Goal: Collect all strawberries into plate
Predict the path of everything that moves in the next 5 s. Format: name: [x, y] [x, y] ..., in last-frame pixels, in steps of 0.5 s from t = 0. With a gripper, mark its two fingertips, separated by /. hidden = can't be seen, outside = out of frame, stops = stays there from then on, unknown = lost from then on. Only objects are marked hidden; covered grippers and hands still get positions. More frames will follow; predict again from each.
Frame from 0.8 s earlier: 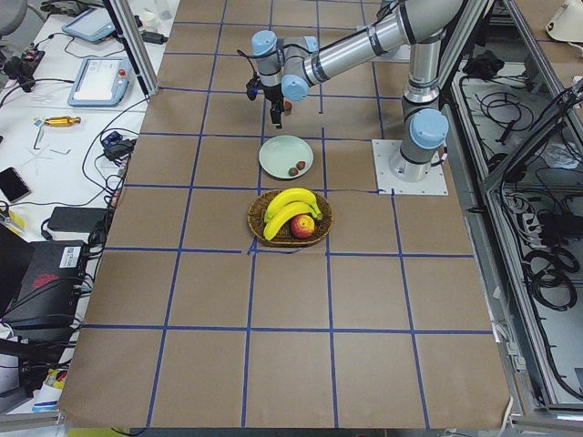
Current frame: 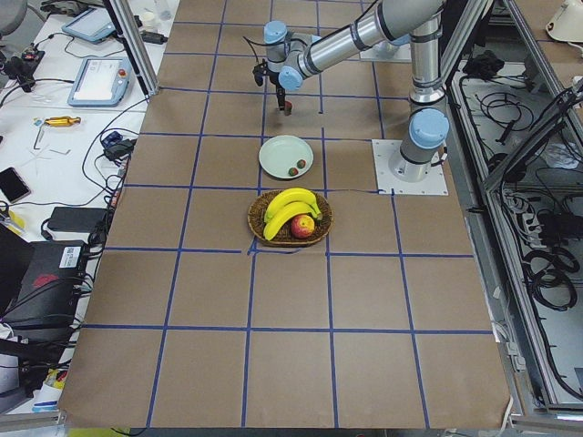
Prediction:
red strawberry: [287, 106] [287, 106] [286, 106] [286, 110] [287, 129] [288, 144] stops
robot's left gripper: [282, 110]/[281, 96] [287, 113]/[285, 101] [287, 110]/[286, 105] [284, 114]/[283, 108] [282, 134]/[283, 128] [288, 150]/[288, 143] [278, 143]/[280, 126] [269, 106]/[270, 88] [269, 82]/[271, 63] [276, 75]/[277, 56] [287, 70]/[288, 51]

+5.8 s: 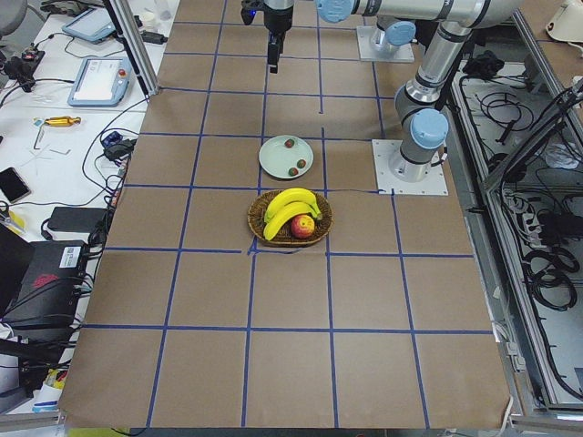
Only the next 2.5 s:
robot's left gripper: [274, 73]/[279, 55] [277, 70]/[283, 52] [278, 67]/[280, 49] [276, 70]/[277, 51] [266, 71]/[268, 53] [264, 69]/[267, 51]

